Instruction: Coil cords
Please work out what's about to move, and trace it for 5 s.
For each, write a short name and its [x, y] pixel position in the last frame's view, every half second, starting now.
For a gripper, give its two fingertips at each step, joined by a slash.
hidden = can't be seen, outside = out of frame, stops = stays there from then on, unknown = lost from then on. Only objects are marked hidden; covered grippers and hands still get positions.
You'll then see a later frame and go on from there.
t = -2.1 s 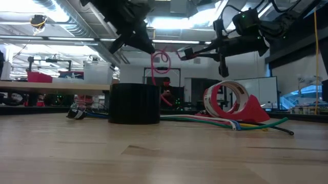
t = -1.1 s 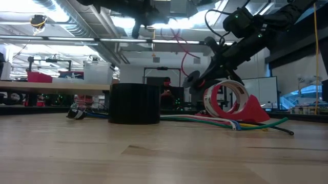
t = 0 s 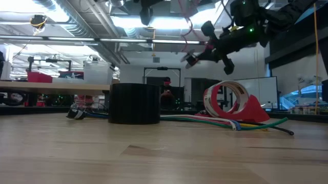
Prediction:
black wire spool: [190, 59] [183, 45] [190, 29] [194, 34] [198, 40] [199, 41] [196, 41] [193, 62] [191, 106] stops
red wire: [190, 28] [174, 81] [191, 79] [191, 82] [192, 84] [191, 85] [192, 85] [189, 92] [181, 106] stops
robot's left gripper: outside [169, 23]/[169, 20] [152, 34]/[154, 32] [165, 50]/[166, 48] [177, 33]/[178, 30] [190, 36]/[191, 33] [194, 30]/[194, 30] [183, 33]/[183, 33] [177, 43]/[177, 43] [157, 68]/[157, 68] [116, 53]/[116, 53]
robot's right gripper: [197, 58]/[197, 58] [191, 46]/[191, 46] [197, 30]/[197, 31] [198, 33]/[198, 33] [203, 41]/[203, 42] [204, 39]/[204, 40] [203, 39]/[203, 40] [202, 35]/[203, 42] [202, 34]/[202, 41] [202, 38]/[202, 45] [234, 22]/[234, 28]

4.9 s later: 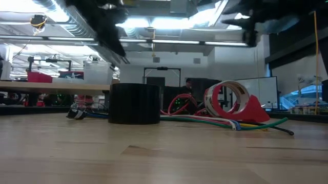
black wire spool: [191, 106] [191, 106] [191, 106] [191, 106] [191, 106] [191, 106] [191, 106] [191, 106] [191, 106] [186, 106] [183, 104]
red packing tape dispenser: [235, 102] [235, 102] [235, 102] [235, 102] [235, 102] [235, 102] [235, 102] [235, 102] [235, 102] [225, 102] [222, 101]
robot's left gripper: [123, 56]/[123, 56] [115, 49]/[115, 49] [136, 44]/[136, 44] [158, 58]/[158, 58] [159, 63]/[159, 63] [157, 66]/[157, 66] [150, 75]/[150, 75] stops
robot's right gripper: [223, 16]/[223, 23] [249, 33]/[250, 39] [223, 50]/[224, 57] [205, 56]/[207, 62] [206, 61]/[209, 66] [190, 74]/[195, 79] [195, 83]/[201, 87] [193, 92]/[199, 96] [190, 91]/[196, 95] [184, 100]/[189, 104] [179, 96]/[179, 97]

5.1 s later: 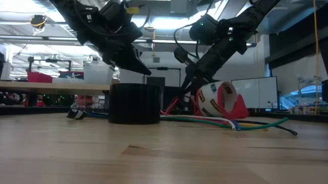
black wire spool: [182, 103] [180, 70] [196, 24] [205, 11] [223, 9] [221, 18] [219, 28] [217, 36] stops
red wire: [179, 107] [185, 94] [195, 74] [200, 69] [210, 69] [209, 72] [208, 75] [208, 78] stops
robot's left gripper: [150, 76]/[150, 76] [148, 74]/[148, 74] [162, 49]/[162, 49] [168, 30]/[168, 30] [168, 30]/[168, 30] [175, 34]/[175, 34] [194, 32]/[194, 32] [203, 29]/[203, 29] [202, 33]/[204, 26] [207, 32]/[209, 24] [210, 31]/[211, 27]
robot's right gripper: [179, 96]/[179, 96] [181, 63]/[181, 63] [195, 15]/[195, 15] [198, 6]/[198, 6] [235, 3]/[235, 3] [240, 20]/[240, 20] [229, 30]/[229, 30] [223, 34]/[223, 34] stops

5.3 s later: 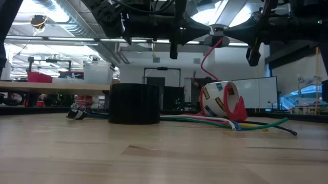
black wire spool: [217, 36] [217, 37] [215, 35] [211, 33] [212, 28] [214, 26] [214, 25] [213, 25] [213, 26] [212, 26] [212, 16]
red wire: [208, 78] [208, 79] [206, 78] [205, 78] [205, 76] [206, 75] [206, 75] [206, 75] [206, 74] [206, 74] [207, 70]
robot's left gripper: [210, 32]/[210, 32] [209, 33]/[209, 33] [202, 33]/[202, 33] [199, 31]/[199, 31] [203, 21]/[203, 21] [204, 20]/[204, 20] [203, 20]/[203, 20] [204, 20]/[204, 20] [203, 26]/[204, 21] [197, 27]/[198, 20] [186, 43]/[187, 37]
robot's right gripper: [224, 33]/[224, 33] [224, 29]/[223, 35] [227, 20]/[226, 30] [233, 31]/[233, 40] [229, 27]/[228, 36] [226, 25]/[224, 35] [222, 24]/[220, 33] [221, 29]/[221, 30] [220, 30]/[220, 30] [219, 32]/[219, 32] [223, 26]/[223, 26]

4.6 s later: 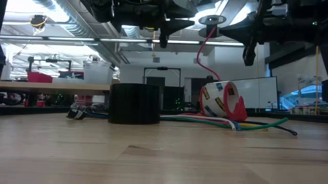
black wire spool: [212, 27] [213, 13] [213, 2] [212, 1] [212, 1] hidden hidden hidden hidden [216, 14] [216, 48]
red wire: [206, 74] [207, 70] [209, 66] [209, 65] [209, 65] [208, 65] [208, 64] [206, 66] [202, 71] [195, 78] [185, 87]
robot's left gripper: [194, 24]/[195, 18] [190, 45]/[191, 39] [196, 50]/[200, 48] [207, 58]/[211, 55] [217, 58]/[221, 55] [214, 63]/[218, 60] [214, 63]/[219, 60] [215, 64]/[217, 63] [212, 73]/[212, 73] [191, 81]/[191, 81] [180, 87]/[180, 87]
robot's right gripper: [219, 32]/[219, 32] [223, 23]/[223, 23] [222, 6]/[222, 7] [222, 5]/[222, 5] [222, 5]/[222, 5] [222, 4]/[222, 5] [223, 0]/[223, 0] outside outside [226, 13]/[226, 13] [225, 50]/[225, 50]

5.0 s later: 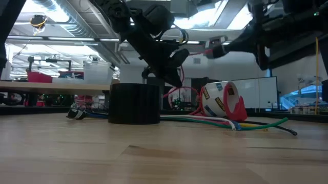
black wire spool: [216, 48] [215, 64] [216, 78] [217, 80] [217, 78] [215, 77] [212, 78] [208, 77] [203, 74] [203, 75] [201, 72]
red wire: [185, 87] [183, 89] [181, 91] [182, 90] [182, 87] [185, 83] [193, 79] [197, 77] [194, 78] stops
robot's left gripper: [180, 87]/[180, 87] [175, 94]/[175, 94] [175, 91]/[175, 91] [171, 90]/[171, 90] [184, 72]/[184, 72] [191, 56]/[191, 55] [203, 47]/[203, 47] [206, 46]/[206, 45] [203, 46]/[203, 46] [198, 50]/[198, 50] [195, 54]/[195, 54]
robot's right gripper: [225, 50]/[225, 50] [224, 65]/[224, 66] [225, 79]/[225, 79] [226, 82]/[226, 82] [223, 70]/[223, 70] [225, 82]/[225, 82] [219, 79]/[220, 79] [212, 72]/[213, 72] [211, 72]/[211, 72] [212, 74]/[212, 74] [209, 72]/[210, 72]

